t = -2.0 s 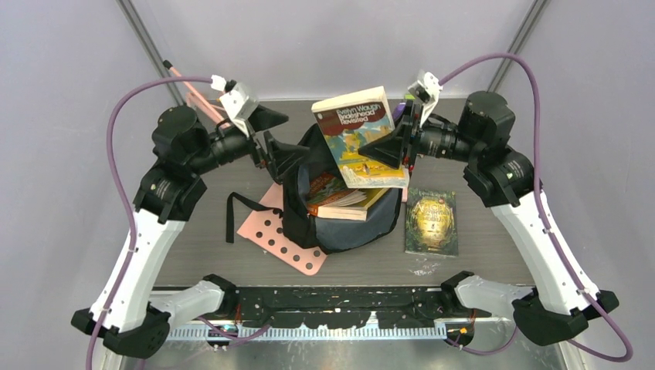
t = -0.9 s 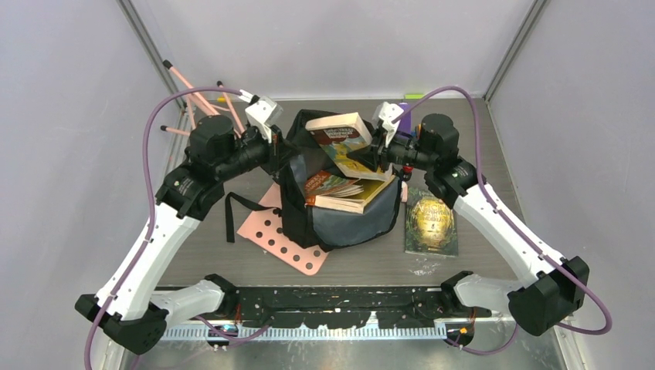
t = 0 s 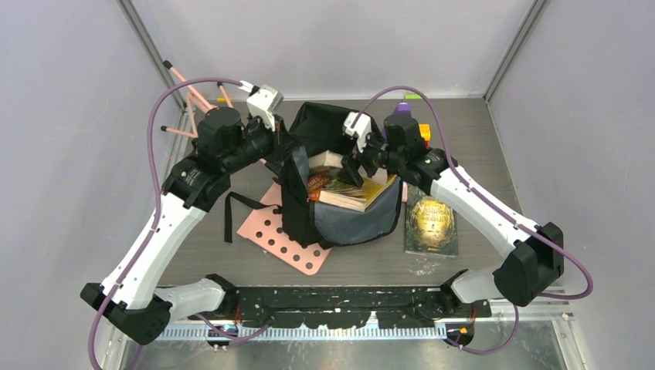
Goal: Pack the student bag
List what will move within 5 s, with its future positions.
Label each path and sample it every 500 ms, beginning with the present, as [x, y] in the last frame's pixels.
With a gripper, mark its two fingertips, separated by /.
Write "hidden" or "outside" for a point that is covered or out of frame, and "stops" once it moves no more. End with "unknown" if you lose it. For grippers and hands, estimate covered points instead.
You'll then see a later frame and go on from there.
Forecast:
black and grey backpack: [340, 177] [340, 177] [340, 177] [340, 179] [342, 182] [345, 189] [347, 197] [355, 210] [360, 215] [357, 212] [349, 196]
orange illustrated paperback: [339, 189] [340, 189] [340, 189] [340, 189] [341, 191] [344, 198] [346, 207] [353, 227] [358, 233] [356, 229] [340, 213]
thin yellow book: [372, 189] [372, 189] [372, 189] [372, 190] [372, 191] [373, 197] [374, 205] [375, 220] [375, 223] [371, 219] [355, 206]
robot's left gripper: [299, 138]/[300, 139] [295, 139]/[296, 140] [291, 140]/[292, 140] [289, 141]/[291, 142] [289, 143]/[296, 147] [277, 142]/[302, 161] [345, 139]/[365, 172] [427, 213]/[439, 240] [423, 209]/[436, 229] [392, 186]/[411, 207] [347, 163]/[372, 180]
robot's right gripper: [339, 174]/[352, 151] [347, 157]/[370, 139] [433, 139]/[465, 148] [450, 202]/[474, 222] [436, 209]/[455, 227] [437, 210]/[452, 225] [435, 206]/[453, 224] [444, 193]/[463, 212] [445, 190]/[463, 210] [445, 192]/[463, 211] [419, 198]/[440, 212]

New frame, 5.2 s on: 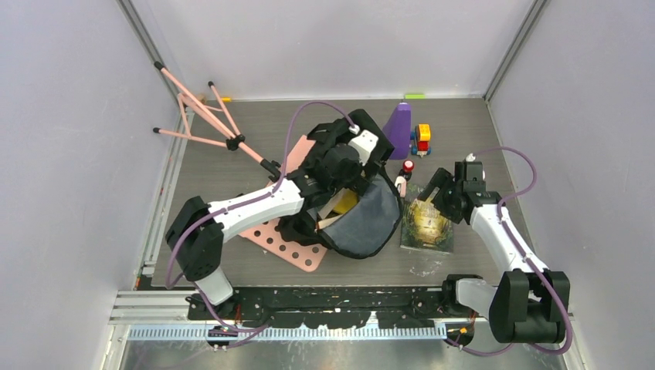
black and grey backpack: [346, 189] [342, 191] [341, 191] [343, 194] [355, 207] [366, 207] [364, 192] [366, 186] [366, 186] [363, 185] [360, 187]
dark green book with gold emblem: [428, 220] [428, 220] [427, 220] [430, 219] [446, 222] [450, 221] [448, 222] [445, 222] [443, 222] [447, 222] [433, 221]
robot's left gripper: [341, 160]/[366, 176] [343, 167]/[367, 185] [346, 169]/[370, 188] [358, 171]/[380, 194] [417, 210]/[434, 240] [434, 225]/[450, 252] [428, 198]/[447, 218] [424, 199]/[443, 216] [425, 205]/[445, 219] [428, 207]/[448, 216] [437, 200]/[457, 209]
robot's right gripper: [420, 198]/[441, 213] [422, 198]/[448, 209] [405, 205]/[432, 211] [406, 203]/[431, 210] [432, 199]/[452, 211] [443, 190]/[468, 207] [477, 201]/[496, 226] [464, 217]/[477, 244] [463, 205]/[472, 231] [465, 204]/[474, 228] [448, 197]/[458, 218]

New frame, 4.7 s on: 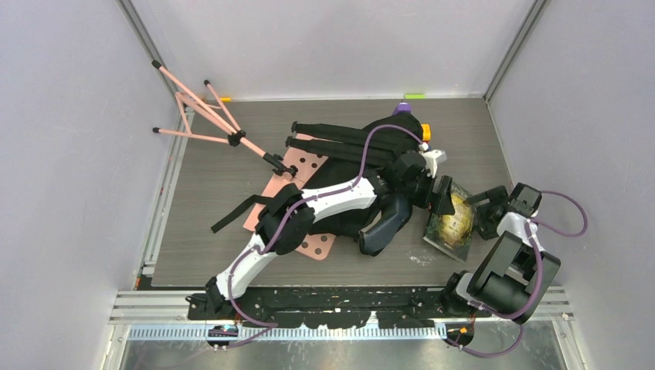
black and grey backpack: [362, 184] [357, 189] [358, 193] [358, 198] [354, 198] [351, 197] [349, 196] [347, 195] stops
dark green book with gold emblem: [450, 222] [417, 220] [417, 219] [418, 219] [417, 219] [417, 218] [416, 217] stops
robot's left gripper: [433, 203]/[453, 211] [428, 197]/[448, 207] [417, 204]/[438, 215] [412, 219]/[433, 235] [395, 216]/[417, 231] [388, 215]/[412, 230] [393, 217]/[417, 230] [388, 215]/[412, 227] [387, 214]/[410, 226] [387, 215]/[409, 228] [394, 218]/[413, 233]
robot's right gripper: [464, 202]/[473, 226] [432, 193]/[441, 214] [432, 197]/[445, 218] [439, 208]/[456, 230] [440, 211]/[458, 233] [440, 211]/[457, 233] [433, 204]/[449, 225] [430, 209]/[438, 218] [431, 209]/[436, 214] [432, 206]/[436, 210] [411, 193]/[411, 193]

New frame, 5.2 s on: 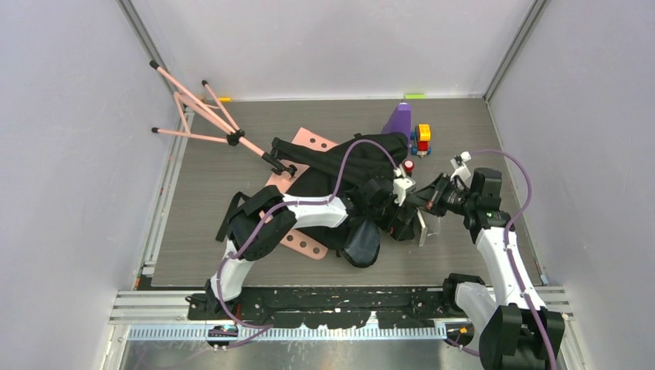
black and grey backpack: [344, 197] [344, 197] [344, 197] [344, 197] [344, 197] [344, 196] [343, 197] [342, 201] [345, 209] stops
dark green book with gold emblem: [414, 214] [413, 214] [413, 214] [413, 214] [414, 214] [422, 205] [428, 187] [421, 173] [416, 172] [420, 171] [426, 168]
robot's left gripper: [394, 219]/[412, 235] [394, 219]/[412, 235] [394, 218]/[411, 234] [397, 219]/[408, 229] [397, 218]/[407, 227] [396, 213]/[406, 222] [377, 198]/[393, 215] [348, 196]/[366, 221] [327, 182]/[342, 217] [331, 188]/[351, 218] [355, 193]/[376, 223]
robot's right gripper: [405, 199]/[405, 199] [405, 198]/[407, 200] [414, 190]/[429, 198] [421, 204]/[438, 214] [411, 214]/[429, 221] [418, 215]/[427, 218] [431, 202]/[435, 204] [424, 189]/[428, 190] stops

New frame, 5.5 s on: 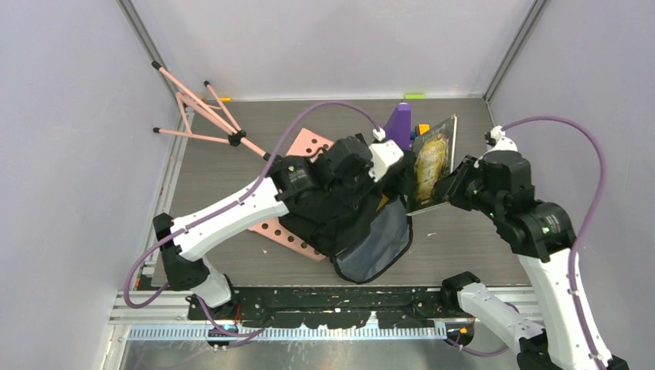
black and grey backpack: [350, 207] [348, 202] [345, 196] [343, 190] [347, 184] stops
dark green book with gold emblem: [431, 166] [416, 174] [401, 183] [386, 192] [374, 174] [364, 170] [361, 177] [362, 180] [362, 179] [363, 178] [366, 177]
orange illustrated paperback: hidden hidden hidden [344, 213] [349, 207] [354, 203] [354, 204] [354, 205] [354, 205] [354, 204] hidden
thin yellow book: [379, 202] [371, 199] [364, 196] [356, 192] hidden hidden hidden hidden hidden hidden hidden
robot's left gripper: [366, 189]/[367, 190] [341, 150]/[342, 151] [331, 138]/[333, 139] [334, 147]/[335, 149] [337, 148]/[339, 149] [337, 147]/[339, 148] [336, 148]/[337, 149] [334, 147]/[336, 148] [333, 146]/[335, 147] [333, 146]/[335, 147] [361, 164]/[362, 166]
robot's right gripper: [438, 185]/[442, 186] [428, 210]/[432, 211] [408, 224]/[411, 225] [400, 204]/[402, 207] [373, 179]/[375, 182] [348, 175]/[351, 178] [344, 172]/[363, 185] [402, 191]/[426, 207] [390, 226]/[408, 242] [365, 217]/[376, 227] [378, 191]/[378, 191]

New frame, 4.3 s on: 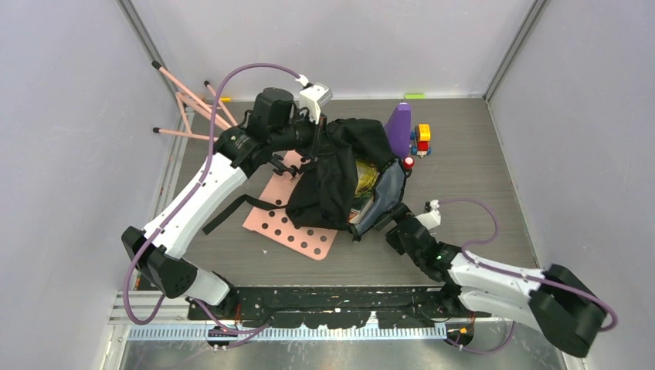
black and grey backpack: [346, 181] [346, 183] [360, 191] [378, 201] [375, 199] [364, 187] [355, 166] [343, 162] [330, 164] [316, 166] [314, 169]
dark green book with gold emblem: [361, 179] [366, 177] hidden hidden [394, 192] [379, 185] [359, 170] hidden hidden hidden hidden
pink music stand: [273, 180] [273, 180] [279, 182] stops
orange illustrated paperback: [354, 204] hidden hidden hidden [383, 220] [371, 211] [352, 193] hidden hidden hidden hidden
robot's left gripper: [333, 146]/[335, 147] [340, 152]/[342, 153] [394, 176]/[395, 178] [400, 170]/[401, 171] [379, 161]/[380, 163] [355, 147]/[356, 148] [325, 131]/[327, 132] [299, 129]/[301, 130] [287, 137]/[293, 140] [260, 139]/[291, 153] [265, 158]/[286, 163]
robot's right gripper: [372, 217]/[387, 233] [369, 207]/[372, 209] [401, 166]/[402, 166] [434, 187]/[452, 196] [403, 206]/[427, 217] [394, 211]/[394, 211] [381, 164]/[381, 164] [349, 149]/[349, 149] [337, 158]/[337, 158] [314, 161]/[314, 161] [308, 165]/[317, 164]

